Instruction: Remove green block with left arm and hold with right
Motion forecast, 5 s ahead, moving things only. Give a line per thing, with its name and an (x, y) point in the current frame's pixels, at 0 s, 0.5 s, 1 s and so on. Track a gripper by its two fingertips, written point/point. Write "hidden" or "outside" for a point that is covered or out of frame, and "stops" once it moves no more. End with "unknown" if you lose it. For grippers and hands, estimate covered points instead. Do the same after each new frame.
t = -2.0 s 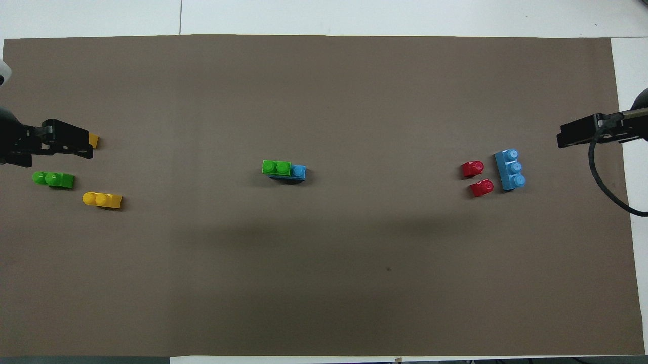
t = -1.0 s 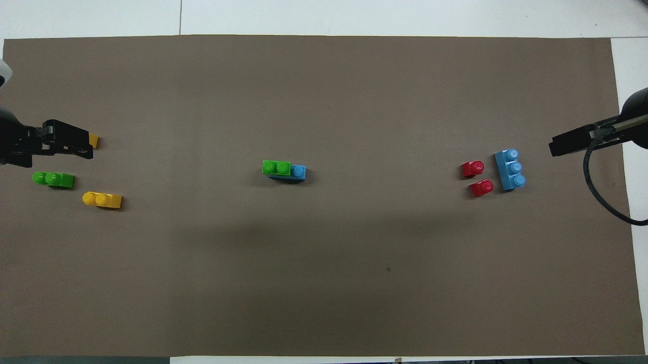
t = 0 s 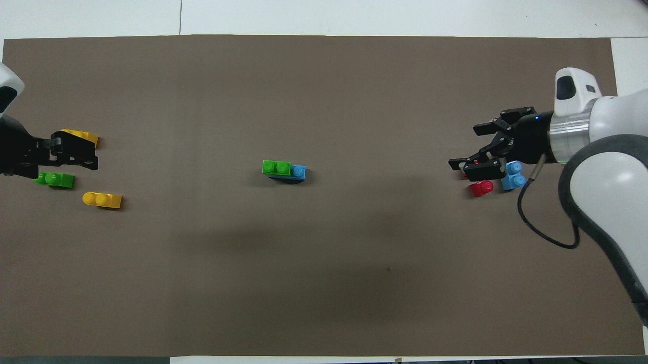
robot's left gripper: (91, 163)/(35, 171) (108, 168)/(53, 188) (170, 168)/(128, 203) (199, 157)/(181, 205) (236, 163)/(229, 210) (251, 154)/(249, 197) (258, 149)/(258, 191) (258, 140)/(260, 181) (262, 143)/(265, 181) stops
robot's right gripper: (473, 131)/(451, 163) (404, 148)/(386, 182) (394, 153)/(381, 188) (355, 166)/(340, 199) (346, 151)/(329, 184) (327, 157)/(311, 189) (323, 158)/(307, 189) (315, 155)/(298, 186) (310, 149)/(293, 179) (298, 157)/(281, 184) (295, 160)/(283, 179)

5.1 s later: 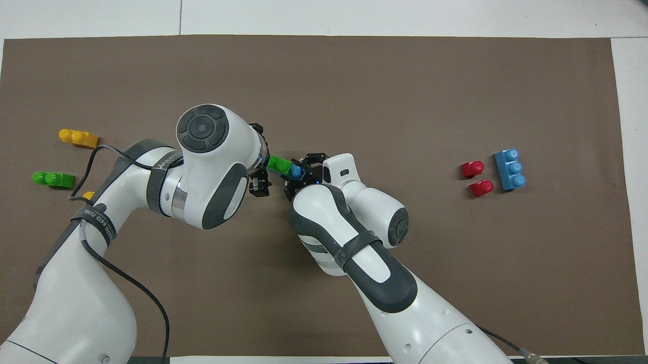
green block: (278, 164) (279, 161) (279, 162) (279, 162) (277, 162) (277, 162) (269, 155) (244, 147) (207, 140) (167, 138) (142, 145)
long blue block: (288, 171) (288, 169) (288, 169) (288, 169) (287, 170) (287, 170) (287, 165) (288, 162) (292, 162) (307, 158) (325, 160)
robot's left gripper: (262, 145)/(266, 181) (263, 143)/(267, 180) (268, 133)/(270, 170) (277, 145)/(272, 178) (272, 148)/(266, 174) (274, 151)/(270, 166) (267, 146)/(264, 161) (240, 138)/(238, 153) (199, 130)/(198, 145) (159, 128)/(155, 142) (136, 135)/(130, 148)
robot's right gripper: (293, 161)/(283, 177) (292, 163)/(285, 174) (291, 163)/(284, 174) (291, 163)/(284, 174) (290, 164)/(283, 175) (290, 164)/(283, 175) (291, 161)/(284, 172) (294, 158)/(289, 170) (295, 161)/(291, 173) (307, 148)/(304, 161) (327, 144)/(326, 159)

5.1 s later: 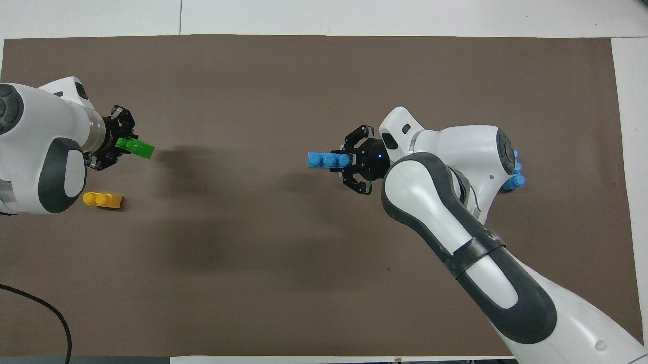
green block: (136, 147) (117, 150) (123, 152) stops
long blue block: (329, 161) (394, 191) (493, 210) (496, 228) (519, 253) (512, 260) (508, 254) stops
robot's left gripper: (132, 135)/(125, 148) (110, 137)/(104, 149) (119, 140)/(111, 151) (121, 140)/(113, 151) (125, 133)/(106, 156) (115, 124)/(91, 153) (118, 123)/(87, 151) (95, 122)/(49, 143) (78, 132)/(23, 138) (68, 153)/(12, 159) (58, 166)/outside
robot's right gripper: (332, 153)/(332, 167) (397, 186)/(398, 201) (496, 203)/(498, 218) (494, 221)/(496, 235) (521, 247)/(522, 261) (510, 251)/(512, 265) (506, 244)/(508, 258) (501, 232)/(506, 265) (507, 220)/(513, 260) (517, 205)/(521, 250) (516, 198)/(500, 239)

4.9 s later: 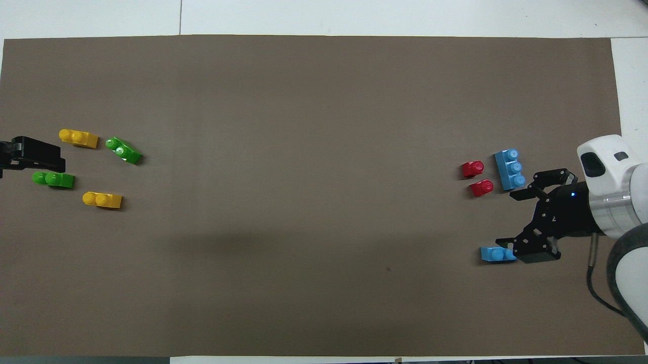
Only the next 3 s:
robot's right gripper: (512, 197)/(500, 241) (542, 187)/(507, 212) (579, 152)/(531, 167) (593, 155)/(545, 166) (629, 152)/(574, 160) (632, 145)/(576, 151) (628, 144)/(572, 150)

